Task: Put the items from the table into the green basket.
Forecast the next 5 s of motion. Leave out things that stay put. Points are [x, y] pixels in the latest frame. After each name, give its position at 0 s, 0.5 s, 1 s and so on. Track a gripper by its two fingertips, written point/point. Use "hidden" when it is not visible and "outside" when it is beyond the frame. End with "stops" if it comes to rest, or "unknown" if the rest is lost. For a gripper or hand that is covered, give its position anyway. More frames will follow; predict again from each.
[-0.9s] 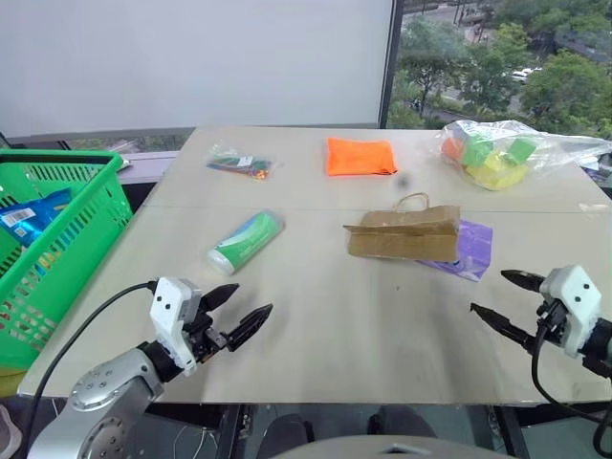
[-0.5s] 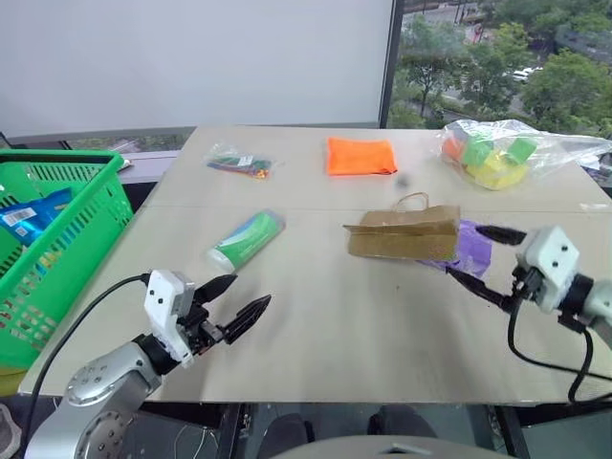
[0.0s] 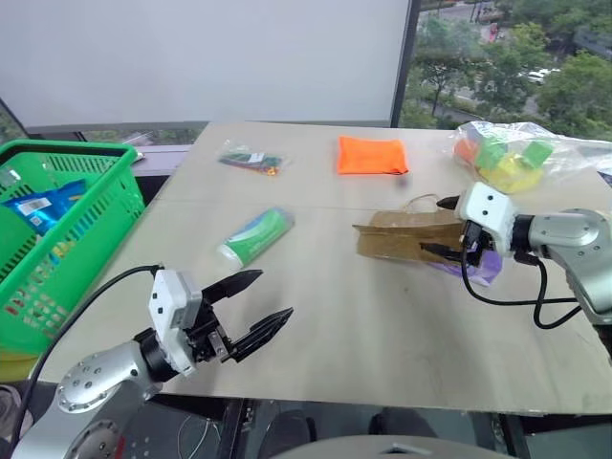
brown paper bag: [412, 235] [403, 231] [404, 201] [405, 171] [402, 150] [389, 171] [376, 192] [382, 194] [397, 195] [408, 200] [386, 195]
green tube with white cap: [256, 237] [273, 232] [270, 232] [267, 232] [261, 234] [258, 235] [254, 235] hidden hidden [67, 220] [26, 260]
purple tissue pack: [466, 253] [486, 259] [483, 257] [480, 255] [472, 251] [467, 249] [462, 247] [468, 252] [481, 259] [492, 267] [474, 254]
left gripper: [263, 272]/[294, 309] [253, 273]/[288, 306] [255, 273]/[289, 304] [256, 273]/[291, 303] [260, 271]/[295, 299] [240, 246]/[273, 269] [221, 221]/[251, 238] outside outside [26, 173]/[31, 182] [233, 191]/[256, 212]
right gripper: [436, 203]/[419, 245] [416, 221]/[413, 227] [416, 193]/[412, 199] [415, 165]/[412, 171] [410, 143]/[406, 150] [414, 185]/[407, 214] [417, 227]/[408, 278] [385, 201]/[370, 257] [346, 174]/[329, 235] [336, 166]/[318, 226] [435, 189]/[406, 228]

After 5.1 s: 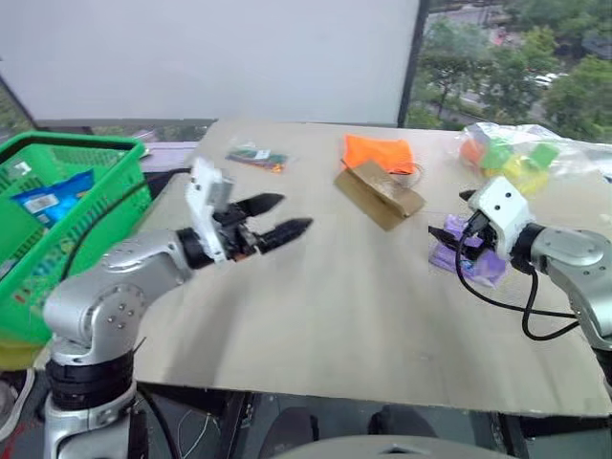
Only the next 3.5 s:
brown paper bag: [380, 194] [367, 195] [372, 194] hidden hidden [385, 192] [397, 194] [403, 195]
purple tissue pack: [470, 251] [455, 243] [416, 210] [369, 197] [363, 186] [178, 141] [94, 199] [24, 249]
left gripper: [285, 196]/[313, 220] [307, 224]/[335, 251] [315, 226]/[345, 248] [339, 204]/[354, 216] [342, 202]/[347, 204] [178, 155]/[181, 158] [164, 160]/[191, 168] [210, 194]/[250, 208]
right gripper: [459, 194]/[427, 229] [453, 251]/[446, 256] [421, 210]/[414, 219] [388, 195]/[384, 200] [387, 184]/[383, 188] [380, 191]/[369, 228] [393, 195]/[380, 229] [432, 208]/[413, 233]

